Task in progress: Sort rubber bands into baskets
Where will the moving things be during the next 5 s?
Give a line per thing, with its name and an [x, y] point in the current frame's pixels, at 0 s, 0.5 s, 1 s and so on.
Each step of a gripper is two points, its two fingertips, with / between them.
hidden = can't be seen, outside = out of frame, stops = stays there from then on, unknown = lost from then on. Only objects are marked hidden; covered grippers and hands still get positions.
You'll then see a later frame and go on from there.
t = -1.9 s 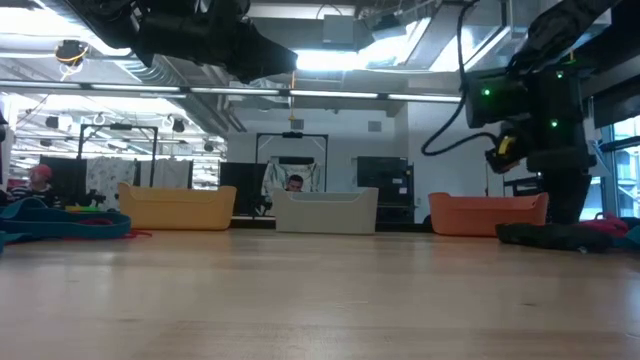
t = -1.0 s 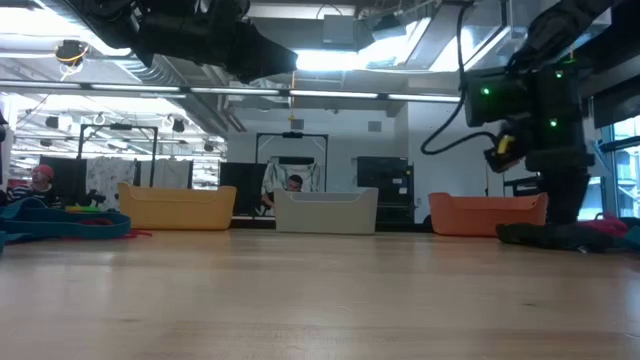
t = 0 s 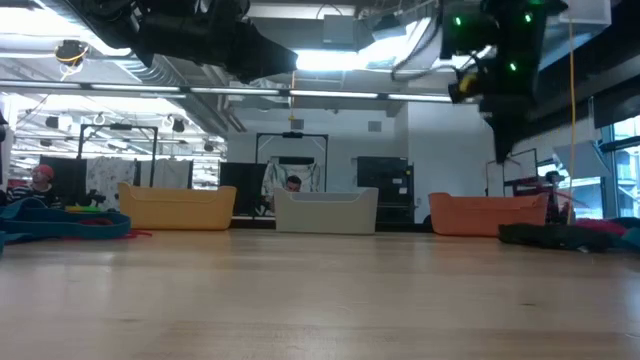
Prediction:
thin red rubber band: [536, 183] [492, 166] [469, 164] [473, 177] hidden hidden hidden hidden hidden hidden hidden
robot's right gripper: [498, 160]/[498, 160] [466, 120]/[466, 120] [463, 130]/[463, 129] [466, 167]/[466, 167] [477, 171]/[486, 169] [483, 167]/[491, 168] [508, 184]/[512, 185] [533, 189]/[534, 190] [550, 202]/[549, 201] [548, 213]/[550, 212] [533, 234]/[537, 233]

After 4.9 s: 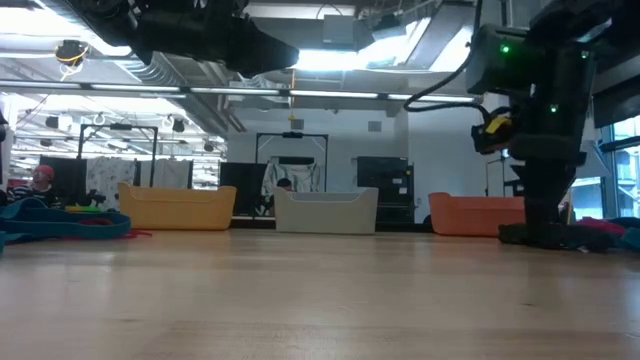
long black elastic band: [553, 237] [551, 232] [505, 207] [450, 178] [413, 154] [406, 140] [396, 134] [379, 138] [353, 133] [317, 148] [281, 163]
robot's left gripper: [299, 60]/[298, 54] [299, 60]/[298, 54] [299, 59]/[298, 52] [307, 62]/[305, 58] [341, 72]/[340, 71] [378, 90]/[379, 90] [380, 96]/[380, 98] [380, 95]/[380, 95] [373, 102]/[373, 102] [322, 102]/[323, 102] [269, 120]/[270, 120]
robot's right gripper: [531, 231]/[536, 230] [525, 229]/[525, 229] [480, 171]/[480, 171] [418, 120]/[418, 121] [390, 93]/[390, 94] [374, 92]/[374, 92] [370, 79]/[369, 80] [370, 79]/[370, 80] [379, 61]/[377, 71] [434, 118]/[438, 119] [450, 147]/[454, 143]

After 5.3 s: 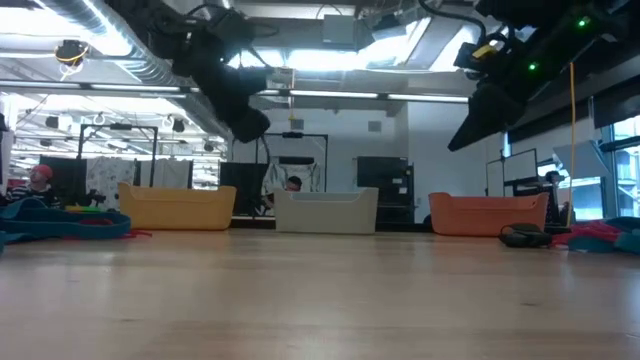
long black elastic band: [259, 172] [229, 174] [198, 177] [194, 180] hidden hidden hidden hidden hidden hidden hidden
small black elastic band: [533, 239] [533, 239] [533, 239] [533, 239] [533, 239] [533, 239] [533, 239] [533, 239] [533, 239] [529, 239] [497, 226]
robot's left gripper: [248, 135]/[248, 135] [230, 119]/[231, 119] [205, 146]/[206, 146] [199, 152]/[204, 156] [204, 158]/[209, 159] [283, 120]/[286, 118] [301, 108]/[302, 105] stops
robot's right gripper: [450, 148]/[454, 144] [450, 148]/[454, 144] [447, 146]/[452, 142] [445, 143]/[450, 140] [444, 143]/[449, 140] [444, 144]/[448, 141] [475, 169]/[476, 167] [508, 185]/[502, 187] [527, 224]/[513, 221] [514, 247]/[501, 239] [495, 238]/[494, 237]

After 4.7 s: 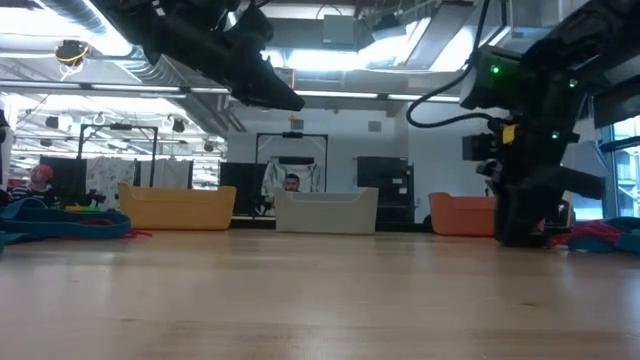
small black elastic band: [526, 239] [478, 217] [414, 159] [387, 128] [365, 103] [363, 101] [357, 99] [334, 117] [278, 128] [233, 147] [200, 165]
robot's left gripper: [301, 107]/[303, 105] [301, 107]/[303, 105] [301, 107]/[303, 105] [328, 106]/[328, 107] [347, 99]/[347, 102] [353, 83]/[351, 85] [351, 87]/[351, 87] [341, 107]/[341, 107] [284, 121]/[284, 121] [224, 151]/[224, 151] [210, 173]/[212, 174]
robot's right gripper: [508, 243]/[500, 239] [474, 220]/[473, 220] [405, 159]/[405, 159] [366, 112]/[366, 112] [357, 101]/[357, 102] [354, 91]/[354, 92] [354, 86]/[353, 87] [383, 81]/[378, 91] [441, 155]/[438, 159] [437, 170]/[435, 173] [434, 168]/[433, 171]

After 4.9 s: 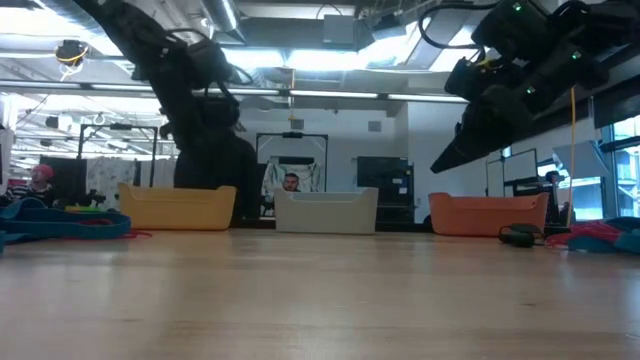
wide black elastic band: [522, 233] [522, 233] [522, 233] [522, 233] [522, 233] [522, 233] [521, 233] [504, 219] [453, 173] [398, 127] [375, 115]
robot's left gripper: [212, 173]/[213, 173] [198, 175]/[205, 179] [241, 146]/[246, 146] [297, 110]/[301, 107] [328, 124]/[329, 123] [328, 124]/[329, 123] [328, 124]/[329, 123] [327, 125]/[328, 125] [331, 117]/[333, 116] [339, 101]/[342, 97] [343, 93]/[346, 86]
robot's right gripper: [434, 169]/[433, 171] [434, 169]/[433, 171] [434, 169]/[433, 171] [433, 169]/[432, 170] [474, 182]/[471, 184] [520, 216]/[521, 211] [519, 229]/[520, 227] [504, 218]/[504, 218] [443, 176]/[443, 176] [397, 116]/[397, 116] [369, 115]/[369, 115]

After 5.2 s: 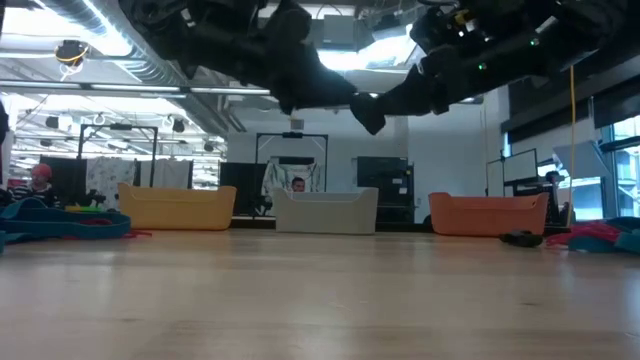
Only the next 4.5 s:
wide black elastic band: [368, 113] [372, 117] [372, 117] [339, 126] [296, 147] [266, 147] [231, 151] [213, 162] hidden hidden
robot's left gripper: [353, 99]/[357, 92] [367, 104]/[370, 101] [367, 103]/[367, 103] [336, 115]/[336, 114] [299, 137]/[299, 137] [268, 143]/[269, 143] [229, 144]/[230, 144] [212, 155]/[214, 157] [198, 165]/[205, 169] [198, 173]/[203, 174]
robot's right gripper: [366, 112]/[366, 112] [365, 111]/[365, 111] [369, 116]/[368, 118] [399, 134]/[395, 139] [432, 154]/[419, 164] [407, 176]/[394, 182] [401, 192]/[390, 194] stops

